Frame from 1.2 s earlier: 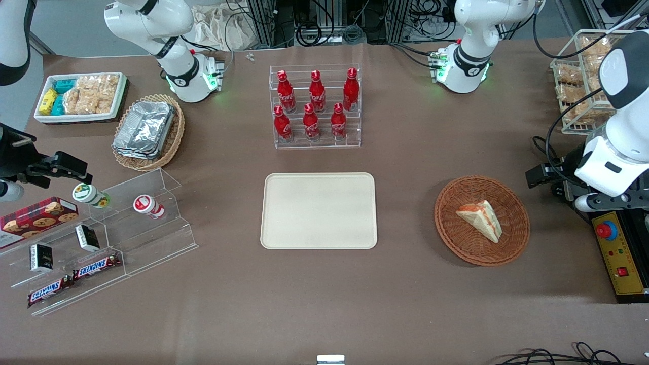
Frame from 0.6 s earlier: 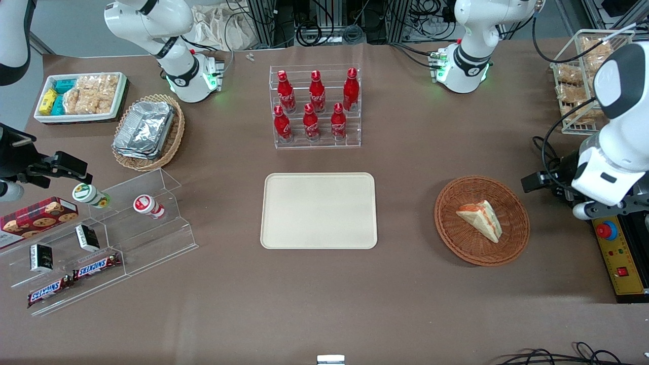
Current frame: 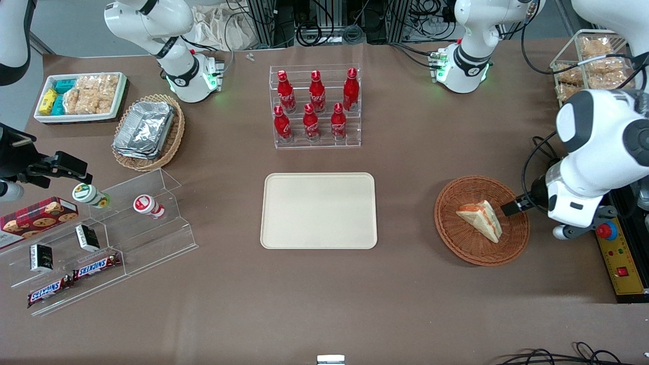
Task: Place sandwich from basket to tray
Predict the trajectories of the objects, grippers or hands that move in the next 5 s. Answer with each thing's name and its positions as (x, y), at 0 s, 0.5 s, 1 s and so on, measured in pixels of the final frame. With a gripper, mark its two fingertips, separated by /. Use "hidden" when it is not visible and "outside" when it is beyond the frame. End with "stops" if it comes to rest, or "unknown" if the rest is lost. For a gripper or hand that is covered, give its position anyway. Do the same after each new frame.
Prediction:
triangular sandwich: (482, 220) (482, 220) (482, 220) (482, 220) (482, 220) (488, 221) (498, 221) (503, 216) (408, 206) hidden hidden
gripper: (507, 215)/(535, 201) (488, 225)/(508, 204) (481, 224)/(501, 204) (477, 221)/(497, 202) (473, 223)/(492, 205) (480, 222)/(487, 215) (504, 222)/(509, 218) (502, 215)/(507, 210) (396, 207)/(402, 205) (363, 206)/(369, 206) (359, 200)/(364, 200)

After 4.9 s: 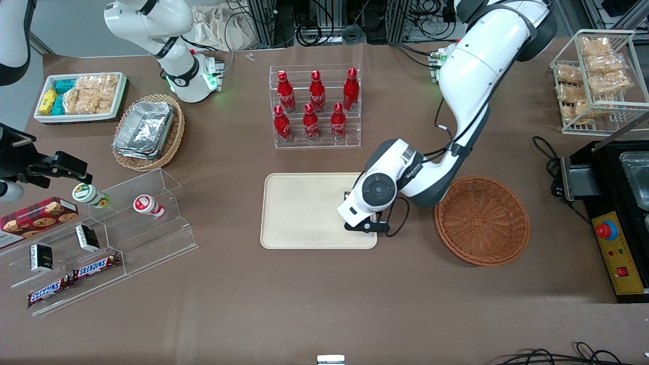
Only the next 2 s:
gripper: (361, 201)/(366, 201) (357, 199)/(367, 200) (349, 200)/(376, 202) (397, 209)/(430, 206) (464, 199)/(500, 190)

